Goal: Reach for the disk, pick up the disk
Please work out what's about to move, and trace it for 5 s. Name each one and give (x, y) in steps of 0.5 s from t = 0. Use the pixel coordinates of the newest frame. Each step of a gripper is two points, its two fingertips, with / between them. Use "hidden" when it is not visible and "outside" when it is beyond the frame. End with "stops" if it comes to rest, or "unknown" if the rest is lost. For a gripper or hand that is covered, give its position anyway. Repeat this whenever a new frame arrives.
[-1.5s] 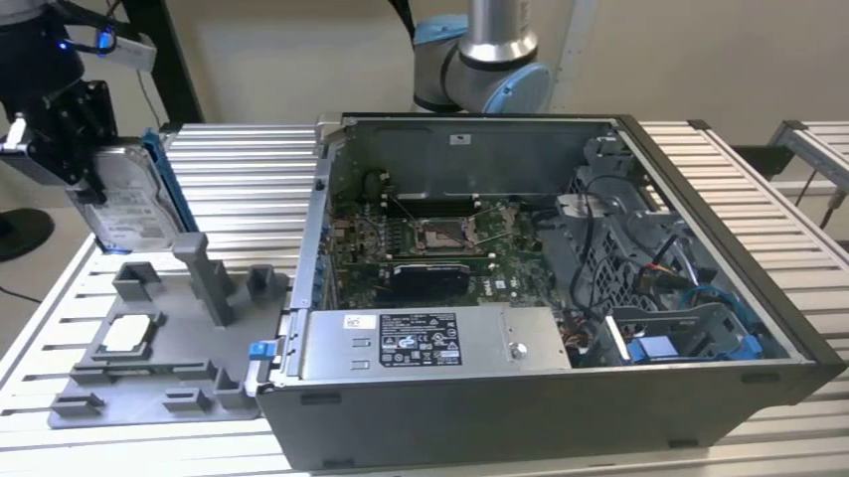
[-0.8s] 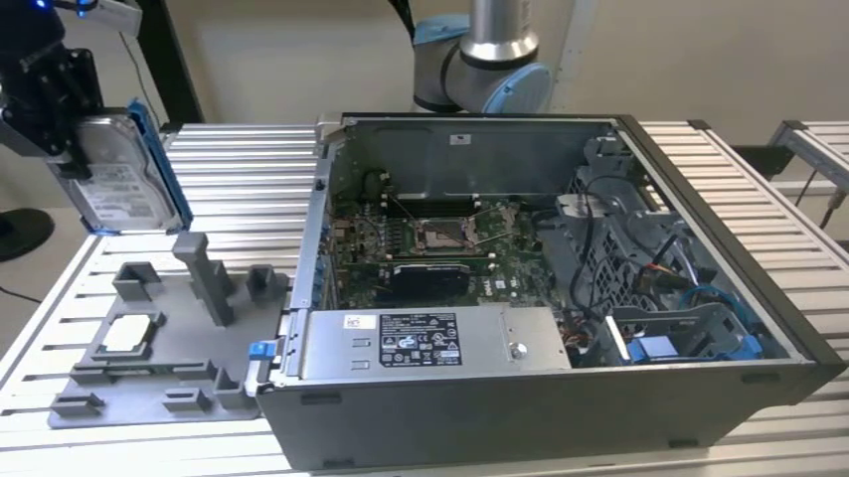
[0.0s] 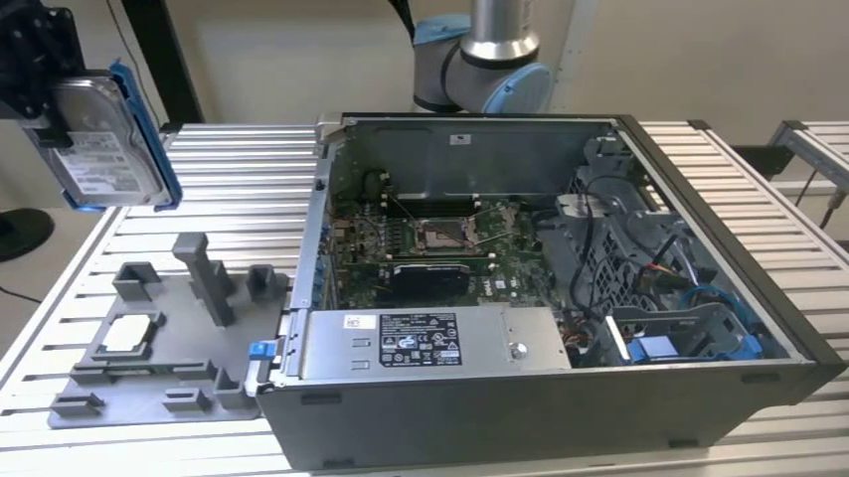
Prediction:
hard disk in blue caddy: (103, 139) (94, 120) (85, 101) (78, 85) (72, 73) (68, 65) (68, 64) (69, 64) (77, 64) (89, 64) (104, 64)
gripper: (69, 137)/(69, 137) (57, 116)/(57, 116) (47, 100)/(47, 100) (38, 85)/(38, 85) (30, 72)/(30, 72) (27, 66)/(27, 66) (27, 65)/(27, 65) (29, 65)/(29, 65) (40, 65)/(40, 65) (55, 65)/(55, 65) (71, 65)/(71, 65)

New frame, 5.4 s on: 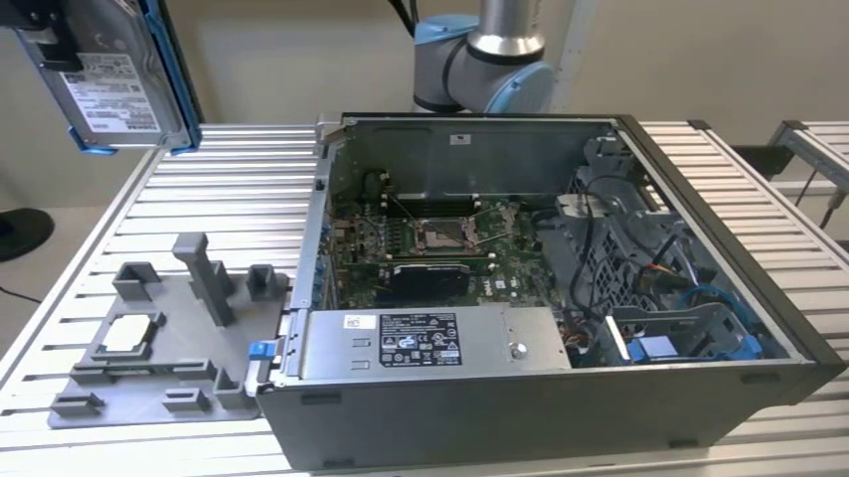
hard disk in blue caddy: (117, 65) (132, 65) (149, 66) (167, 67) (185, 70) (203, 73) (223, 75) (246, 75) (265, 76) (286, 76) (305, 76)
gripper: (85, 65)/(85, 65) (103, 64)/(103, 64) (122, 64)/(122, 64) (142, 65)/(142, 65) (162, 68)/(162, 68) (182, 71)/(182, 71) (204, 72)/(204, 72) (231, 72)/(231, 72) (254, 72)/(254, 72) (274, 71)/(274, 71) (293, 71)/(293, 71)

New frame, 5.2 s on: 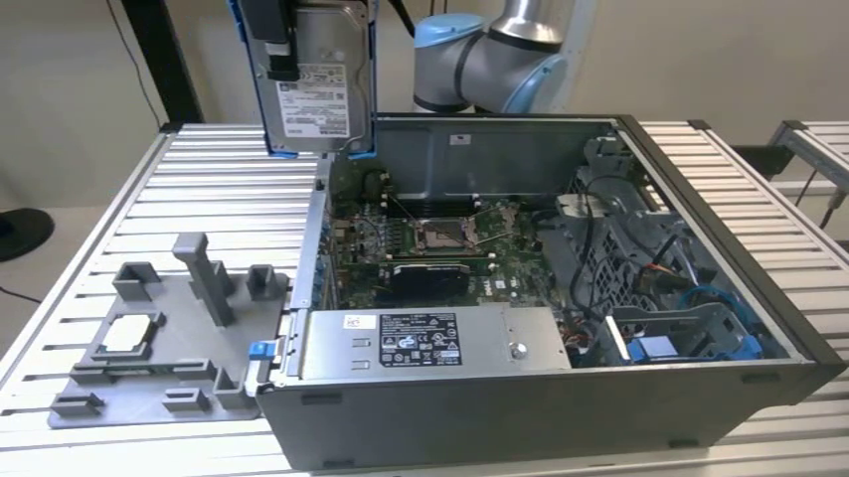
hard disk in blue caddy: (314, 76) (327, 76) (341, 76) (357, 76) (369, 76) (386, 76) (404, 76) (422, 76) (439, 76) (454, 76) (470, 76)
gripper: (300, 71)/(300, 71) (316, 71)/(316, 71) (330, 71)/(330, 71) (346, 70)/(346, 70) (360, 70)/(360, 70) (374, 70)/(374, 70) (392, 70)/(392, 70) (411, 70)/(411, 70) (429, 70)/(429, 70) (446, 70)/(446, 70) (463, 70)/(463, 70)

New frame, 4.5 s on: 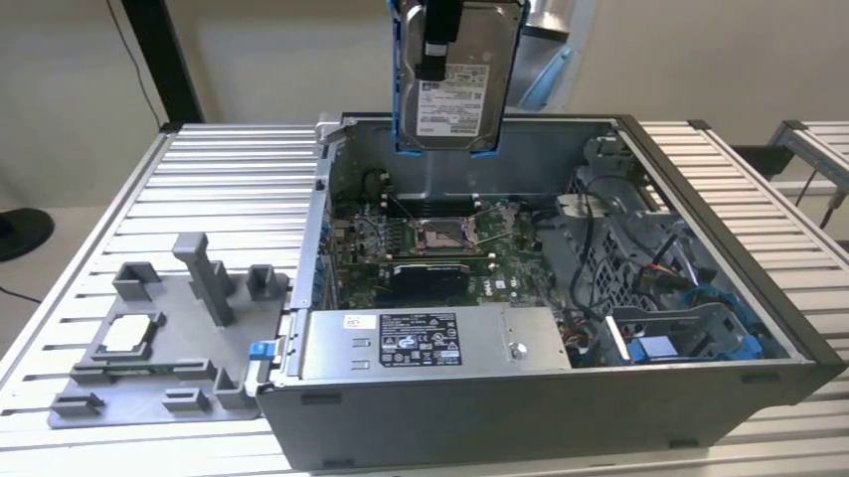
hard disk in blue caddy: (454, 76) (470, 76) (487, 76) (504, 76) (521, 76) (538, 76) (554, 76) (571, 76) (588, 76) (607, 76) (626, 77)
gripper: (446, 70)/(446, 70) (463, 70)/(463, 70) (480, 70)/(480, 70) (496, 70)/(496, 70) (513, 70)/(513, 70) (529, 70)/(529, 70) (545, 70)/(545, 70) (562, 70)/(562, 70) (577, 70)/(577, 70) (606, 71)/(606, 71) (621, 71)/(621, 71)

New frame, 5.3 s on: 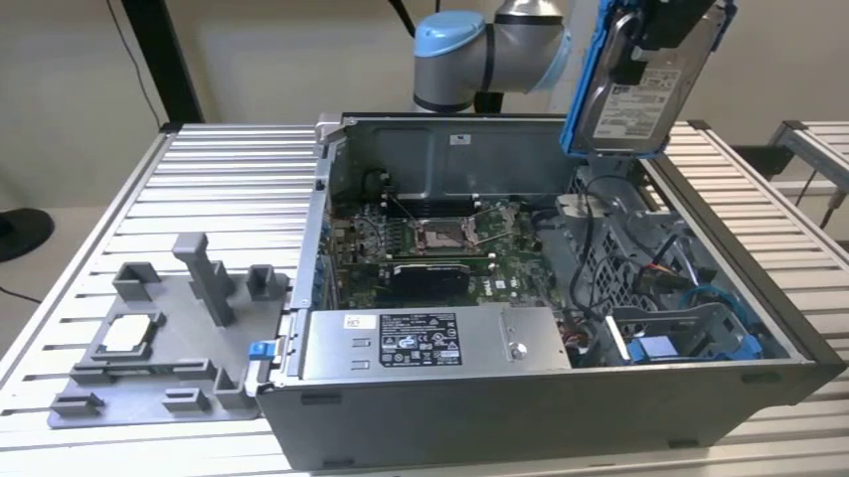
hard disk in blue caddy: (638, 77) (651, 78) (655, 78) (655, 78) (661, 82) (667, 87) (673, 93) (680, 100) (689, 107) (699, 117) (711, 130)
gripper: (631, 71)/(631, 71) (645, 72)/(645, 72) (647, 72)/(647, 72) (648, 72)/(648, 72) (651, 75)/(651, 75) (656, 82)/(656, 82) (661, 88)/(661, 88) (667, 95)/(667, 95) (675, 103)/(675, 103) (686, 115)/(686, 115) (702, 131)/(702, 131)

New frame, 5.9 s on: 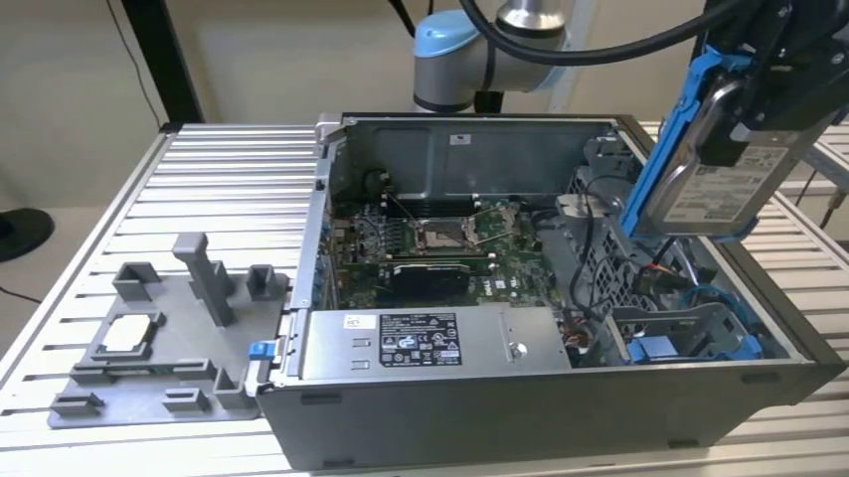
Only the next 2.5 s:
hard disk in blue caddy: (731, 152) (742, 168) (753, 183) (759, 194) (761, 202) (765, 210)
gripper: (718, 150)/(718, 150) (732, 165)/(732, 165) (746, 181)/(746, 181) (752, 192)/(752, 192) (750, 197)/(750, 197) (758, 206)/(758, 206)

